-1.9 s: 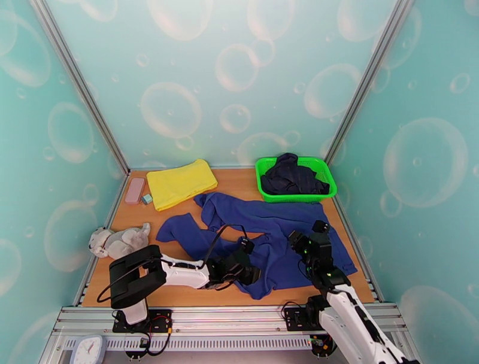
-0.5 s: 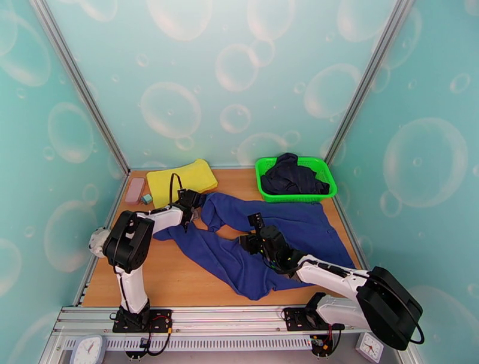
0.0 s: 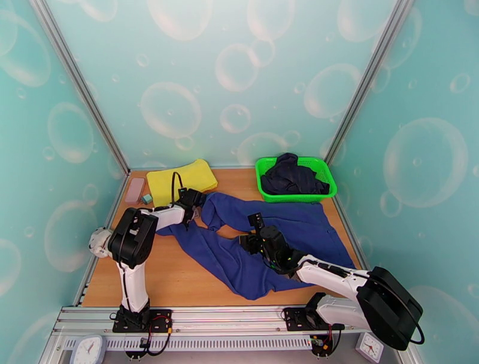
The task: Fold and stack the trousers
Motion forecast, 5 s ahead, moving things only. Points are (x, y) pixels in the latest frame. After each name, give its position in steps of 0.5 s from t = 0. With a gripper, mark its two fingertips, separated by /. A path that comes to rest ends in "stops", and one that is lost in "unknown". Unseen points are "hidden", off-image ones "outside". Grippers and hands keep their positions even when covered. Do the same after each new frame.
blue trousers: (263, 243) (262, 243) (261, 243) (261, 243) (261, 243) (261, 244) (260, 245) (255, 248) (249, 250) stops
left gripper: (199, 213)/(194, 219) (195, 215)/(190, 219) (194, 216)/(189, 220) (194, 216)/(190, 220) (189, 219)/(185, 222) (181, 223)/(178, 226) (162, 230)/(159, 232) (130, 243)/(123, 242) (144, 242)/(132, 244) (197, 238)/(192, 246) (202, 238)/(198, 246)
right gripper: (240, 244)/(241, 237) (240, 244)/(241, 237) (239, 244)/(240, 237) (238, 244)/(239, 237) (238, 244)/(239, 238) (238, 243)/(239, 238) (239, 242)/(239, 238) (242, 241)/(243, 236) (252, 238)/(253, 230) (275, 240)/(279, 233) (298, 248)/(301, 243)

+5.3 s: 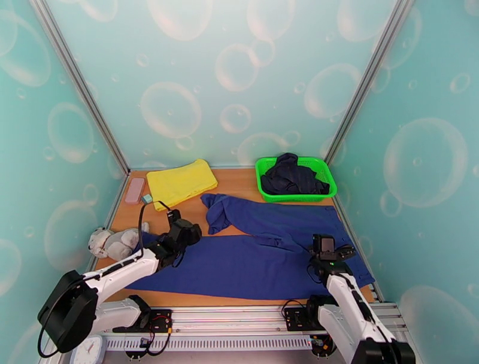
blue trousers: (254, 252) (254, 252) (254, 252) (253, 250) (249, 248) (245, 248) stops
left gripper: (202, 231)/(198, 239) (208, 198)/(206, 208) (210, 202)/(209, 205) (199, 195)/(198, 199) (184, 189)/(183, 193) (168, 190)/(166, 194) (167, 188)/(165, 192) (179, 192)/(177, 198) (192, 204)/(188, 212) (185, 218)/(180, 226) (191, 231)/(185, 240)
right gripper: (309, 251)/(312, 247) (282, 228)/(287, 221) (273, 229)/(277, 222) (286, 228)/(291, 221) (289, 231)/(294, 225) (294, 231)/(298, 226) (295, 231)/(299, 226) (282, 216)/(287, 208) (283, 218)/(287, 212) (289, 219)/(294, 213) (284, 216)/(289, 209)

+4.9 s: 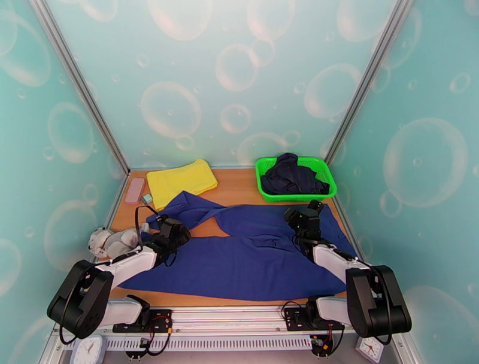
left gripper: (190, 232)/(185, 240) (193, 228)/(187, 236) (194, 224)/(189, 231) (187, 223)/(184, 226) (196, 198)/(193, 201) (207, 182)/(204, 187) (196, 196)/(192, 206) (174, 211)/(170, 220) (175, 213)/(173, 216) (164, 205)/(162, 208) (152, 201)/(150, 204)
right gripper: (284, 216)/(290, 209) (284, 216)/(289, 209) (283, 217)/(288, 210) (288, 219)/(292, 213) (292, 221)/(295, 217) stops

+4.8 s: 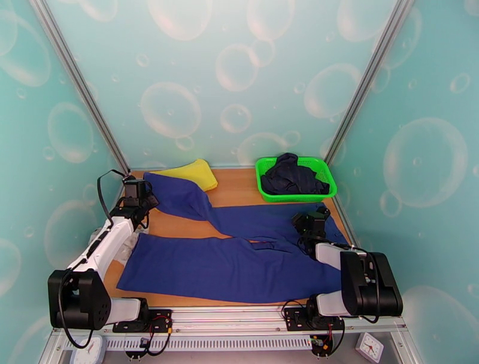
blue trousers: (241, 247) (240, 249) (239, 250) (239, 252) (240, 252) (243, 252) (245, 252) (248, 253) (250, 254) stops
left gripper: (157, 201)/(155, 204) (145, 201)/(143, 204) (139, 205)/(135, 210) (160, 207)/(154, 216) (188, 201)/(183, 211) (188, 202)/(183, 212) (189, 204)/(183, 212) (199, 206)/(194, 215) (209, 209)/(205, 218) (214, 212)/(212, 220) (202, 216)/(199, 221)
right gripper: (293, 222)/(296, 217) (293, 223)/(296, 218) (293, 222)/(297, 217) (282, 216)/(286, 210) (271, 214)/(275, 208) (284, 218)/(287, 213) (297, 222)/(300, 217) (294, 222)/(297, 217) (292, 222)/(295, 217) stops

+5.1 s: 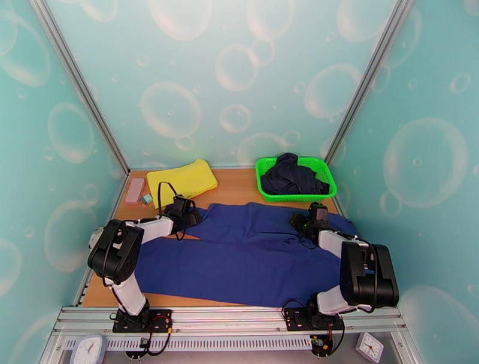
blue trousers: (251, 255) (250, 256) (250, 257) (250, 257) (249, 255) (243, 253) stops
left gripper: (199, 216)/(197, 221) (194, 212)/(189, 219) (186, 208)/(181, 216) (180, 208)/(173, 215) (174, 204)/(170, 208) (156, 190)/(153, 193) (153, 186)/(150, 189) (157, 188)/(154, 191) stops
right gripper: (290, 221)/(293, 216) (291, 221)/(294, 217) (291, 222)/(294, 217) (291, 222)/(294, 217) (289, 226)/(293, 221) (278, 227)/(283, 220) (294, 216)/(298, 209) (311, 211)/(314, 206) (316, 212)/(319, 209) (320, 213)/(323, 210) (318, 229)/(323, 222)

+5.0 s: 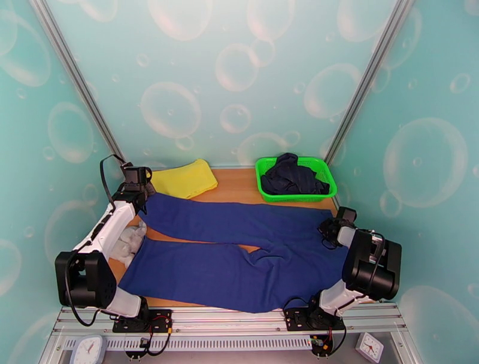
blue trousers: (242, 252) (242, 252) (242, 252) (242, 252) (242, 252) (242, 251) (242, 251) (242, 250) (242, 246) (242, 237) (242, 233)
left gripper: (155, 191)/(152, 194) (157, 190)/(154, 193) (156, 190)/(153, 193) (156, 190)/(153, 193) (156, 190)/(153, 193) (153, 191)/(150, 194) (150, 192)/(147, 195) (147, 193)/(144, 196) (131, 194)/(129, 197) (124, 182)/(122, 185) (120, 183)/(118, 186)
right gripper: (318, 229)/(323, 222) (323, 234)/(329, 226) (325, 212)/(330, 204) (325, 209)/(330, 203) (324, 211)/(326, 208) (326, 211)/(329, 208) (329, 211)/(331, 208) (331, 211)/(333, 208) (341, 202)/(344, 199) (349, 191)/(351, 188) (351, 185)/(354, 182)

